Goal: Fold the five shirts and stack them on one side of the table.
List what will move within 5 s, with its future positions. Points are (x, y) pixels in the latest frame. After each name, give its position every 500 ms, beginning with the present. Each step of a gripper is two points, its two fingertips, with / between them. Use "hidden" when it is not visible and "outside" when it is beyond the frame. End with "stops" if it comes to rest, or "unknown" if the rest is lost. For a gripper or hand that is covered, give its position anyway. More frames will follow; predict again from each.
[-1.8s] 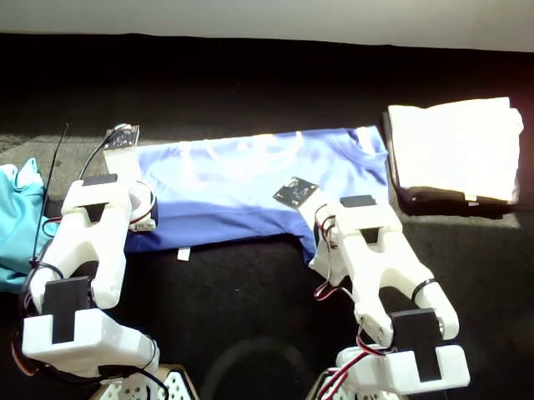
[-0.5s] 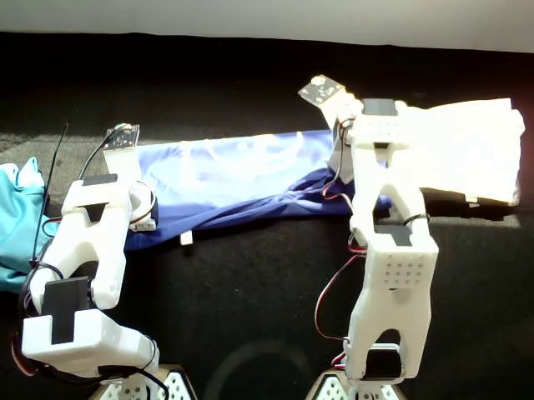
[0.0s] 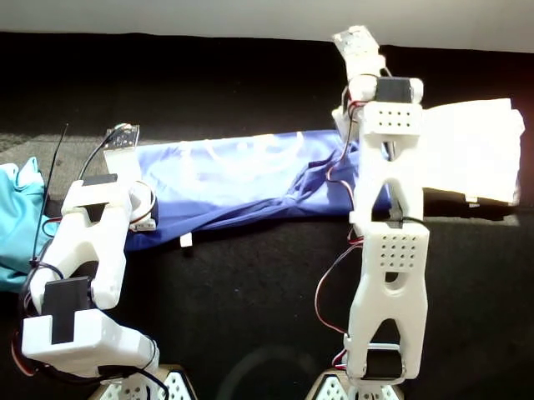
left gripper: (143, 219)/(150, 219) (143, 219)/(150, 219) (143, 219)/(150, 219) (143, 219)/(150, 219) (143, 219)/(150, 219) (143, 219)/(150, 219) (143, 219)/(150, 219) (143, 219)/(150, 219) (143, 219)/(150, 219) (133, 210)/(141, 209) (111, 212)/(143, 205)
right gripper: (351, 145)/(358, 143) (326, 150)/(333, 148) (241, 193)/(249, 190) (263, 186)/(270, 183) (285, 178)/(292, 176) (306, 171)/(314, 168) (300, 171)/(308, 168) (246, 208)/(254, 204) (248, 205)/(255, 202) (308, 188)/(316, 186) (345, 224)/(354, 222)

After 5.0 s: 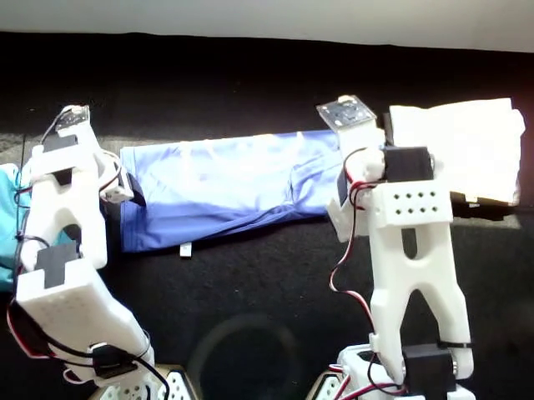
blue printed shirt: (253, 186) (253, 186) (249, 188) (223, 190) (236, 189) (270, 186) (277, 182) (284, 183) (289, 186) stops
left gripper: (111, 212)/(143, 205) (115, 212)/(153, 208) (123, 210)/(143, 209) (120, 198)/(131, 197) (187, 187)/(193, 188) (282, 176)/(288, 179) (310, 172)/(317, 176) (319, 167)/(330, 171) (297, 162)/(311, 166) (305, 166)/(316, 170) (293, 154)/(303, 157)
right gripper: (345, 224)/(354, 222) (345, 231)/(354, 228) (349, 233)/(358, 231) (367, 274)/(376, 274) (375, 292)/(384, 292) stops

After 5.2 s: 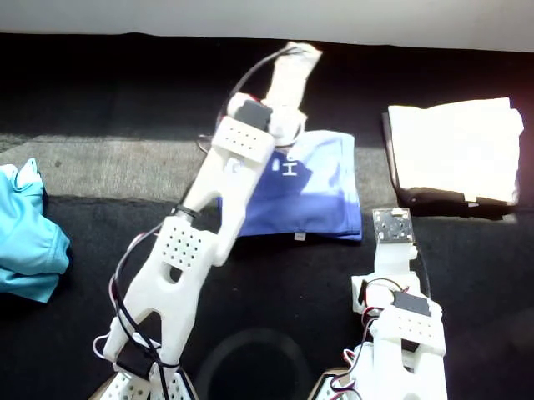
blue printed shirt: (289, 184) (278, 179) (275, 177) (275, 177) (275, 177) (275, 177) (275, 177) (272, 179) (333, 151) (416, 141) (448, 147)
left gripper: (278, 149)/(286, 152) (220, 153)/(228, 154) (208, 149)/(216, 150) (194, 155)/(203, 156) (157, 202)/(165, 203) (134, 251)/(143, 251) (136, 264)/(144, 264) stops
right gripper: (376, 292)/(385, 292) (376, 292)/(385, 292) (376, 292)/(385, 292) (380, 264)/(392, 264) (358, 197)/(381, 198) (310, 161)/(341, 158) (294, 160)/(319, 154) (305, 155)/(313, 153) (365, 121)/(372, 121) (430, 108)/(437, 108) (473, 116)/(481, 117)

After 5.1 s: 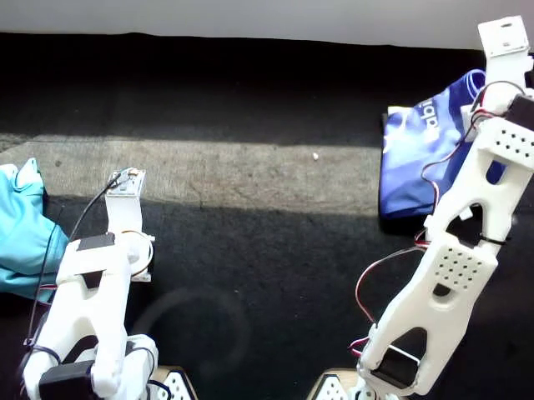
blue printed shirt: (448, 150) (459, 146) (463, 148) stops
left gripper: (136, 264)/(144, 264) (136, 264)/(144, 264) (136, 264)/(144, 264) (136, 264)/(144, 264) (136, 264)/(144, 264) (136, 264)/(144, 264) (136, 264)/(144, 264) (113, 264)/(125, 262) (27, 256)/(41, 245) outside outside
right gripper: (479, 120)/(486, 122) (490, 123)/(498, 124) (486, 122)/(502, 126) (484, 119)/(506, 123) (491, 143)/(513, 148) (506, 144)/(526, 150) (502, 113)/(524, 119) (517, 95)/(532, 105) (481, 96)/(510, 109) (418, 195)/(442, 194) (403, 252)/(420, 250)

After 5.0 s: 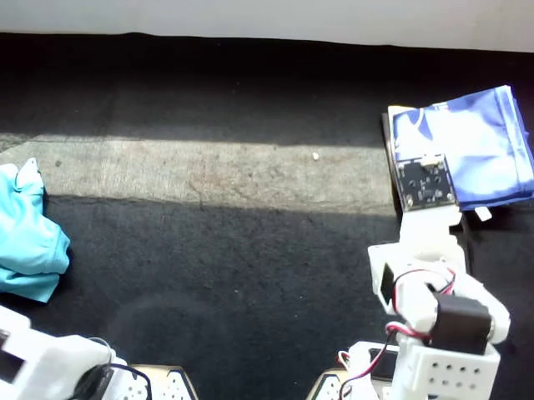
turquoise shirt: (17, 233) (16, 233) (17, 233) (32, 210) (51, 206) (49, 212) (45, 213) (44, 210) stops
left gripper: outside outside outside (13, 204)/(20, 198) (67, 188)/(78, 182) outside outside outside outside outside outside
right gripper: (403, 252)/(420, 250) (400, 267)/(415, 265) (398, 267)/(413, 265) (378, 268)/(392, 265) (373, 274)/(385, 272) stops

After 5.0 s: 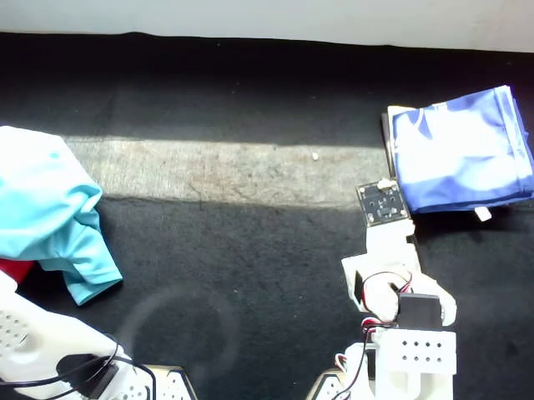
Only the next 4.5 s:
turquoise shirt: (43, 206) (41, 204) (92, 171) (144, 138) (256, 122) (235, 170) (229, 185) stops
red shirt: (12, 236) (15, 231) (22, 227) (29, 224) stops
left gripper: outside outside outside (184, 40)/(193, 40) (249, 41)/(257, 44) (155, 161)/(162, 163) (114, 218)/(121, 221) (112, 221)/(118, 223) (111, 219)/(118, 221) (111, 217)/(118, 218)
right gripper: (373, 274)/(385, 272) (331, 253)/(344, 248) (298, 245)/(310, 239) (264, 237)/(277, 229) (318, 208)/(335, 205) (346, 201)/(367, 200) (307, 189)/(337, 187) (283, 180)/(312, 177) (283, 172)/(310, 168) (281, 179)/(307, 174)

